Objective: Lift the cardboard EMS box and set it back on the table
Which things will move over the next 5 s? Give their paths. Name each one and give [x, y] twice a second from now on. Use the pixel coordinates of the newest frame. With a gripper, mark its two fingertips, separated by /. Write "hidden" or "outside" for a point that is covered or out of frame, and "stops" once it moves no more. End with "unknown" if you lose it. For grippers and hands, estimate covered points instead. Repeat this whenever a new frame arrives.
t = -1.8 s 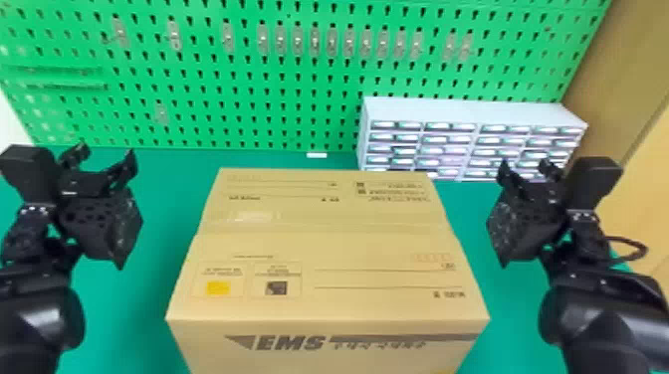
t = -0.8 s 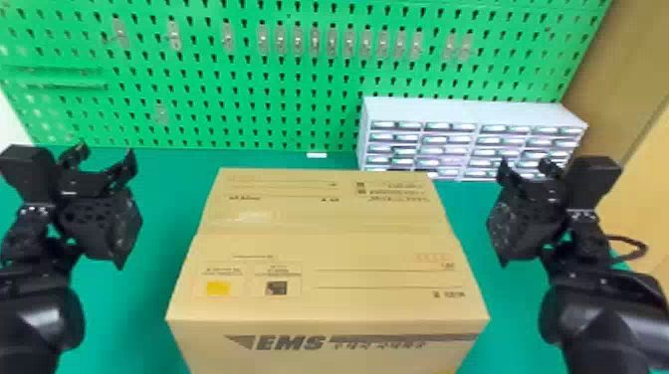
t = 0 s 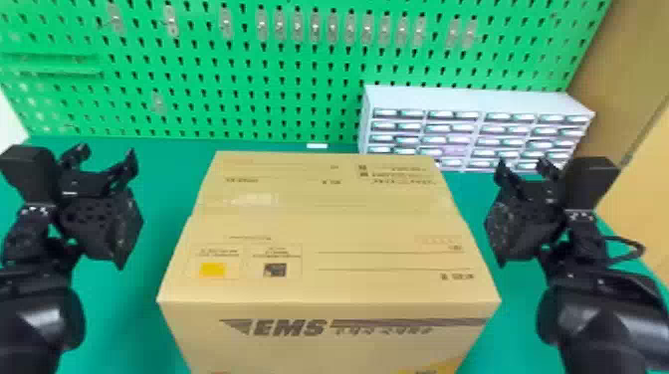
cardboard EMS box: [328, 271] [329, 259] [330, 251] [330, 251] [330, 251] [330, 251] [330, 251] [321, 250] [306, 249] stops
left gripper: [85, 147]/[133, 153] [85, 147]/[133, 151] [86, 147]/[134, 151] [83, 149]/[131, 153] [82, 153]/[130, 157] [88, 158]/[135, 162] [104, 158]/[149, 162] [121, 157]/[166, 162] [135, 157]/[179, 163] stops
right gripper: [501, 160]/[541, 162] [501, 159]/[540, 161] [499, 158]/[539, 160] [496, 161]/[538, 163] [494, 167]/[535, 168] [492, 172]/[531, 174] [480, 169]/[519, 171] [463, 165]/[502, 168] [447, 163]/[485, 167] [444, 161]/[482, 164] [443, 158]/[481, 162]

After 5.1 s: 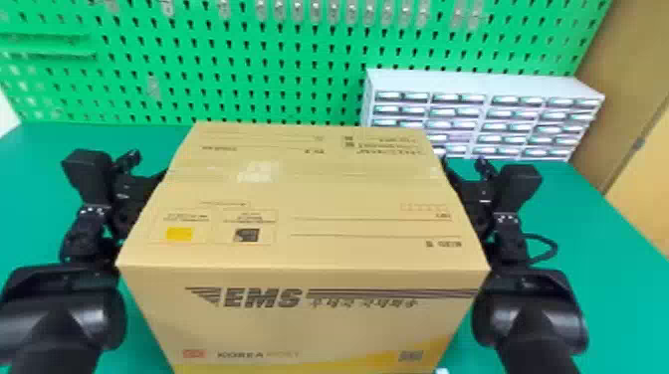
cardboard EMS box: [306, 245] [303, 239] [300, 229] [298, 217] [297, 216] [296, 215] [296, 215] [296, 219] [299, 237] [300, 248] [300, 248]
left gripper: [136, 154]/[180, 160] [129, 144]/[174, 151] [122, 132]/[167, 139] [114, 118]/[161, 125] [113, 116]/[160, 124] [112, 115]/[159, 123] [112, 115]/[159, 123] [113, 118]/[160, 126] [117, 132]/[164, 138] [122, 145]/[168, 149] [125, 155]/[170, 158]
right gripper: [443, 158]/[481, 162] [442, 149]/[480, 153] [442, 137]/[481, 141] [443, 123]/[484, 126] [443, 122]/[483, 125] [442, 121]/[483, 124] [442, 121]/[483, 124] [442, 123]/[483, 126] [441, 138]/[481, 140] [438, 153]/[478, 155] [436, 165]/[475, 167]

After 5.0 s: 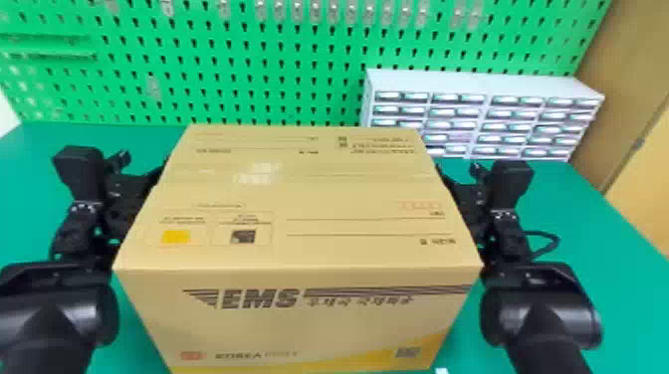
left gripper: [125, 155]/[170, 158] [101, 155]/[147, 156] [84, 154]/[132, 156] [81, 152]/[129, 154] stops
right gripper: [436, 165]/[475, 167] [456, 163]/[494, 164] [474, 164]/[513, 166] [476, 164]/[516, 166] [478, 165]/[518, 167] [480, 165]/[520, 167] [483, 165]/[523, 167] [486, 166]/[526, 168] stops

